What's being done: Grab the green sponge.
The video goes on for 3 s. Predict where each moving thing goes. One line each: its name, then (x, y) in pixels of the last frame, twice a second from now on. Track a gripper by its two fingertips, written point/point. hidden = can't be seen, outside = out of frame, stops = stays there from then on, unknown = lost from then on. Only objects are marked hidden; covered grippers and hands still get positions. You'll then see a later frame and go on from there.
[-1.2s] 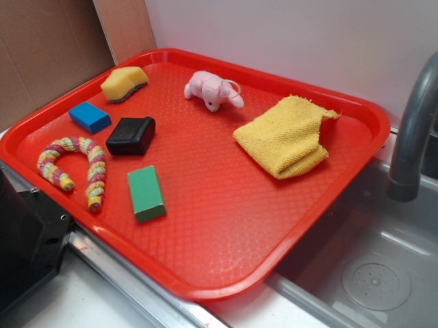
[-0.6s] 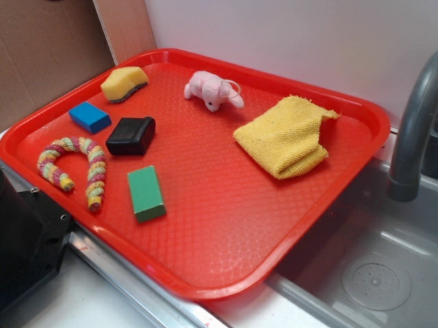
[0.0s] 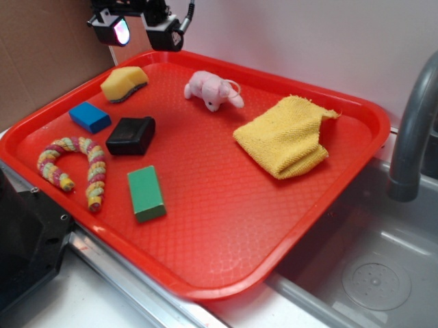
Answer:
yellow sponge with dark green scouring pad: (124, 84) (124, 84) (124, 84) (125, 84) (116, 75) (89, 46) (77, 5)
black robot gripper: (118, 44)/(162, 49) (99, 60)/(140, 64) (91, 76)/(130, 82) (90, 88)/(127, 95) (99, 80)/(130, 85) (75, 51)/(100, 56) (60, 8)/(87, 14)

